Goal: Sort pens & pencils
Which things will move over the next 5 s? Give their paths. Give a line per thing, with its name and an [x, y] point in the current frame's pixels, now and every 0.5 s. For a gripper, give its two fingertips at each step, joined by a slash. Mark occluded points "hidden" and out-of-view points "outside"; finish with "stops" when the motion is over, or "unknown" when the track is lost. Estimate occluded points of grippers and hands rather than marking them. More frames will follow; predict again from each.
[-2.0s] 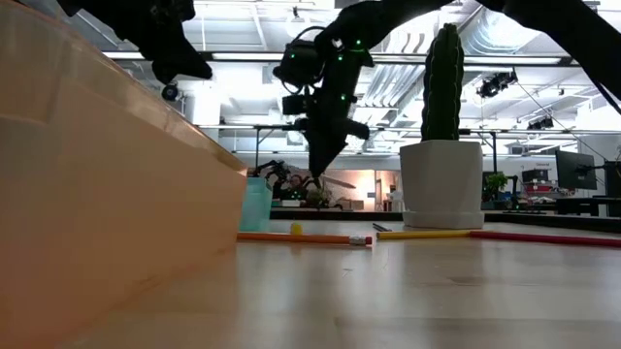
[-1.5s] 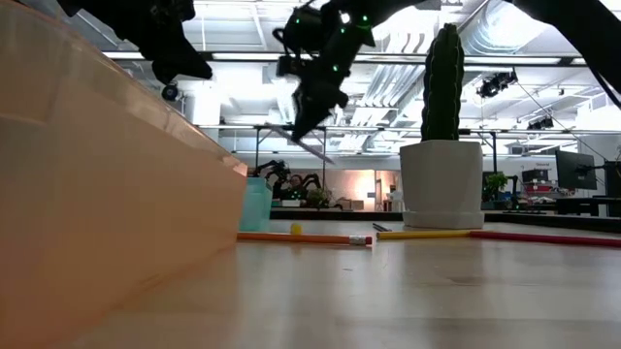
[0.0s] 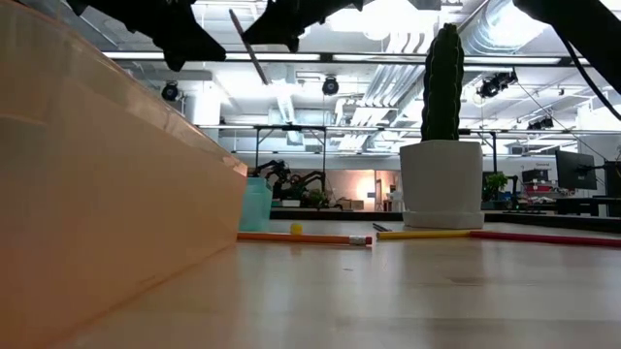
mauve plastic knife: [248, 47] [244, 30] [240, 17] [239, 15] [238, 12] [236, 8] [236, 8] [236, 8] [236, 8] [230, 27] [224, 62]
robot's left gripper: [223, 57]/[223, 55] [229, 46]/[230, 44] [235, 29]/[235, 26] [236, 25]/[236, 21] [237, 15]/[237, 12] [237, 16]/[237, 12] [237, 15]/[237, 13] [237, 15]/[237, 13] [237, 16]/[237, 13] [233, 33]/[233, 32] [219, 73]/[219, 71]
robot's right gripper: [242, 38]/[242, 38] [236, 12]/[236, 13] [231, 1]/[232, 2] outside outside outside outside outside outside [242, 10]/[242, 21] [247, 18]/[247, 29]

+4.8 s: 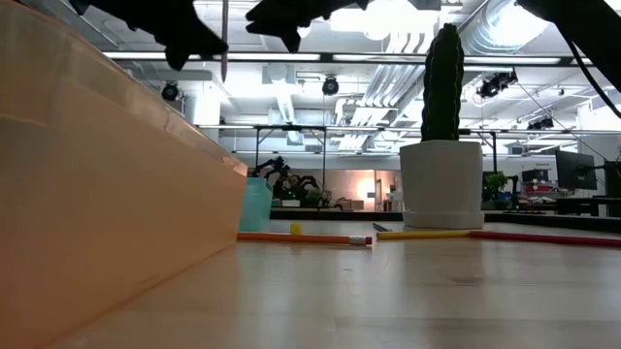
mauve plastic knife: [225, 41] [223, 94] [220, 128] [213, 146] [209, 153] hidden hidden hidden hidden hidden hidden
robot's left gripper: [225, 53]/[225, 51] [220, 105]/[220, 104] [213, 145]/[213, 145] [205, 160]/[206, 160] [200, 163]/[200, 163] [202, 162]/[202, 162] [202, 163]/[202, 162] [212, 155]/[212, 152] [223, 106]/[219, 96] [217, 66]/[209, 54] [209, 43]/[199, 29]
robot's right gripper: [246, 17]/[246, 27] [250, 21]/[250, 32] [256, 24]/[255, 35] [262, 29]/[260, 40] [264, 31]/[262, 42] [266, 33]/[264, 43] [266, 33]/[264, 43] [274, 35]/[271, 46] [283, 27]/[279, 40] [283, 12]/[278, 27] [290, 29]/[287, 43]

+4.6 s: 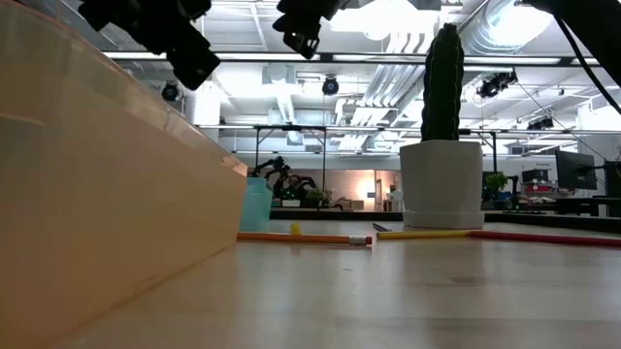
robot's left gripper: [215, 62]/[207, 49] [207, 38]/[197, 24] [193, 33]/[184, 18] [192, 33]/[184, 18] [194, 33]/[186, 19] [196, 36]/[189, 23] [199, 43]/[194, 32] [198, 49]/[194, 39] [189, 60]/[183, 50] [187, 62]/[181, 53] [184, 63]/[178, 54]
robot's right gripper: [281, 7]/[277, 24] [302, 46]/[298, 59] [305, 70]/[303, 77] [305, 33]/[304, 39] outside [346, 7]/[346, 14] [358, 80]/[359, 85] [361, 95]/[363, 101] [345, 116]/[349, 123] [342, 114]/[347, 121] [342, 134]/[349, 140]

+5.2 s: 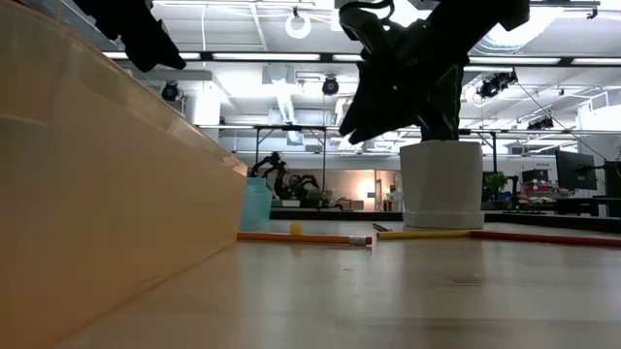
yellow plastic knife: [296, 228] [296, 228] [296, 228] [296, 228] [296, 228] [296, 228] [296, 228] [296, 228] [296, 228] [306, 228] [312, 228]
robot's left gripper: [182, 66]/[176, 56] [182, 66]/[177, 56] [173, 72]/[166, 62] [158, 85]/[150, 77] [153, 85]/[144, 77] stops
robot's right gripper: [342, 135]/[349, 141] [344, 134]/[350, 140] [308, 128]/[315, 133] [281, 140]/[290, 144] [288, 159]/[298, 162] [289, 168]/[298, 171] [276, 177]/[294, 184] [290, 207]/[309, 212] [292, 211]/[311, 216] [295, 228]/[315, 232] [311, 232]/[331, 234]

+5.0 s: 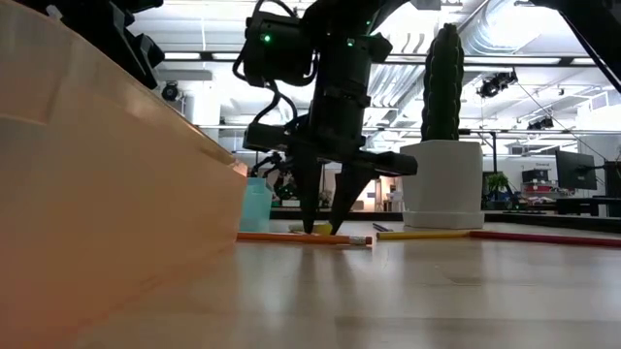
yellow plastic knife: [312, 228] [312, 228] [314, 228] [314, 228] [309, 227] [304, 224] [303, 222] [304, 222] [296, 200] [293, 183] [292, 182]
robot's right gripper: [311, 232]/[331, 234] [312, 232]/[329, 234] [315, 232]/[325, 233] [315, 232]/[324, 233] [309, 230]/[319, 232] [302, 223]/[311, 225] [304, 224]/[313, 226] [306, 225]/[316, 227] [300, 195]/[309, 197] [297, 167]/[306, 170] [298, 167]/[303, 168]

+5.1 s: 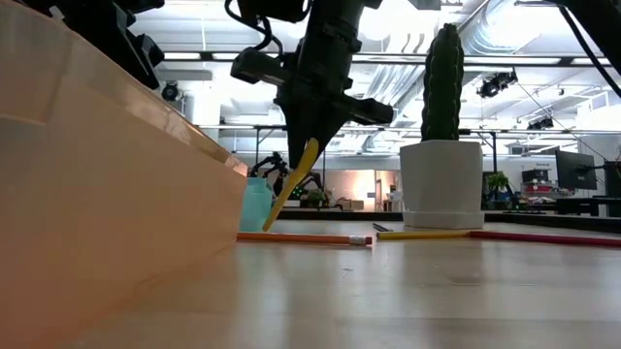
yellow plastic knife: [292, 182] [289, 130] [282, 76] [282, 38] hidden hidden hidden hidden hidden hidden hidden
robot's left gripper: [155, 85]/[145, 78] [155, 85]/[145, 78] [166, 71]/[156, 62] [197, 25]/[189, 11] [220, 15]/[216, 0] outside outside outside outside outside outside
robot's right gripper: [298, 167]/[303, 168] [295, 115]/[299, 116] [289, 59]/[293, 61] [293, 29]/[297, 31] outside outside outside outside stops

